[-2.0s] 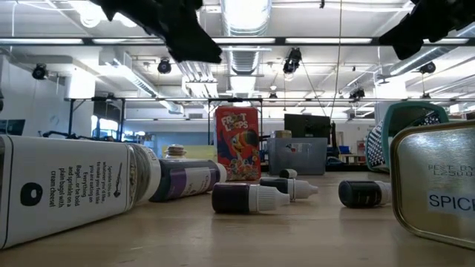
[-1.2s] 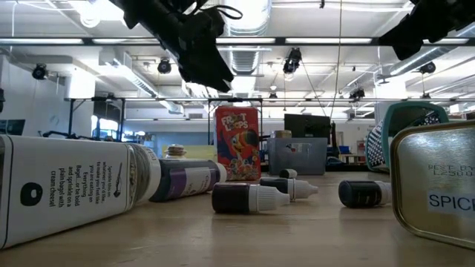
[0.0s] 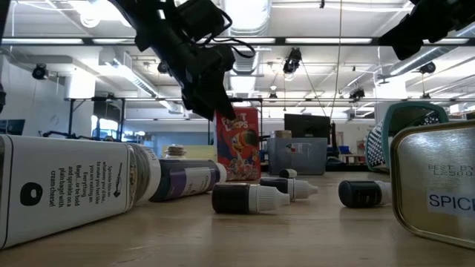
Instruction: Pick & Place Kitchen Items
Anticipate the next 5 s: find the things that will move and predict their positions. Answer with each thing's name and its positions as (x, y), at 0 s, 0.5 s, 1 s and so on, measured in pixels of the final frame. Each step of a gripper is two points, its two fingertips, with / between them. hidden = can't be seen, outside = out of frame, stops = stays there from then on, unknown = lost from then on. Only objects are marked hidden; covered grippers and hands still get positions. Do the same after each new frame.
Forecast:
red Froot Loops cereal box: (237, 143) (237, 143) (237, 143) (236, 141) (235, 130) (229, 92) (214, 93) (206, 105) (202, 134) (200, 147) (200, 148)
robot's left gripper: (227, 128)/(233, 120) (228, 134)/(233, 129) (229, 133)/(232, 129) (229, 132)/(232, 129) (229, 116)/(229, 113) (224, 83)/(222, 81) (209, 86)/(209, 87) (203, 98)/(203, 99) (201, 128)/(199, 129) (198, 143)/(197, 145) (199, 142)/(198, 143)

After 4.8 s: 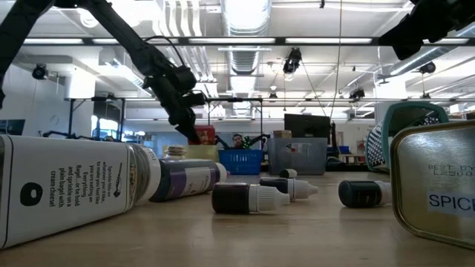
robot's left gripper: (199, 142)/(198, 143) (198, 141)/(198, 142) (198, 124)/(199, 126) (201, 76)/(202, 74) (215, 37)/(212, 26) (220, 19)/(217, 7) (194, 45)/(194, 35) (175, 77)/(174, 72) (165, 99)/(163, 97) (196, 96)/(198, 88) (223, 96)/(232, 87)

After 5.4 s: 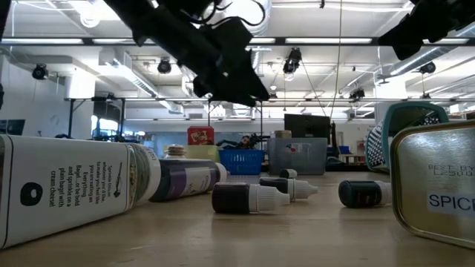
robot's left gripper: (253, 105)/(266, 99) (269, 116)/(289, 110) (275, 136)/(298, 137) (277, 156)/(301, 157) (280, 161)/(300, 162) (281, 177)/(299, 179) (283, 175)/(297, 176) (281, 169)/(294, 169) (281, 156)/(299, 154) (271, 161)/(293, 157) (269, 170)/(292, 166)

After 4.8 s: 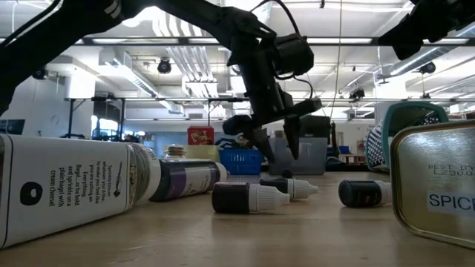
small dark dropper bottle with white cap: (287, 174) (287, 174) (280, 174) stops
robot's left gripper: (271, 163)/(294, 159) (270, 170)/(293, 166) (269, 177)/(288, 175) (269, 177)/(284, 177) (281, 156)/(284, 159) (276, 138)/(269, 142) (276, 112)/(274, 112) (261, 88)/(260, 86) (229, 49)/(230, 44) (211, 59)/(211, 55) (210, 63)/(210, 58)
robot's right gripper: (378, 43)/(378, 43) (378, 43)/(378, 43) (378, 43)/(378, 43) (378, 43)/(378, 43) (378, 43)/(378, 43) (378, 43)/(378, 44) (378, 44)/(378, 44) (370, 35)/(370, 35) (337, 37)/(337, 37) (305, 92)/(307, 97) (291, 124)/(298, 124)

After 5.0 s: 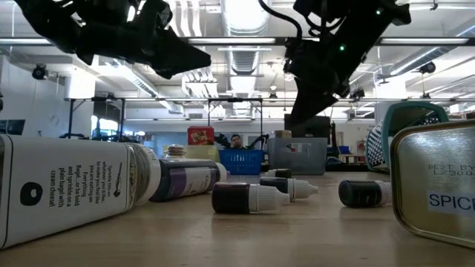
small dark dropper bottle with white cap: (277, 174) (277, 174) (277, 174) (277, 174) (277, 174) (277, 174) (276, 174) (276, 116) (296, 40) (310, 6) (312, 6)
robot's left gripper: (210, 63)/(210, 58) (210, 63)/(210, 58) (210, 63)/(210, 59) (210, 65)/(210, 60) (210, 65)/(210, 61) (210, 65)/(210, 61) (210, 65)/(210, 61) (211, 62)/(211, 57) (228, 28)/(229, 19) (272, 25)/(272, 8) (299, 26)/(300, 8)
robot's right gripper: (291, 124)/(298, 124) (290, 141)/(300, 141) (285, 162)/(299, 161) (279, 180)/(293, 178) (279, 180)/(289, 179) (282, 180)/(287, 179) (281, 179)/(286, 179) (272, 129)/(276, 130) (298, 27)/(300, 30) (319, 11)/(318, 15) (320, 11)/(318, 15)

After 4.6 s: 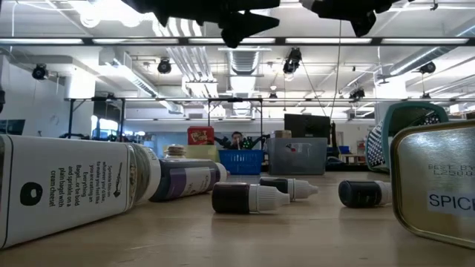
small dark dropper bottle with white cap: (312, 5) (312, 6) (312, 6) (312, 7) (312, 7) (312, 8) (310, 15) (284, 35) (252, 62) (246, 95) (244, 128)
robot's left gripper: (279, 23)/(280, 4) (305, 21)/(305, 1) (309, 16)/outside (310, 10)/outside (310, 8)/(310, 3) (310, 8)/(310, 3) (306, 17)/(306, 12) (281, 35)/(281, 33) (247, 60)/(248, 59) (240, 99)/(241, 99) (243, 126)/(243, 126)
robot's right gripper: (319, 10)/(318, 15) (320, 11)/(318, 16) (319, 11)/(318, 15) (319, 11)/(318, 15) (319, 11)/(318, 15) (320, 9)/(318, 17) (338, 19)/(335, 36) (356, 49)/(354, 62) (359, 66)/(358, 75) (355, 67)/(356, 75) (355, 67)/(356, 75)

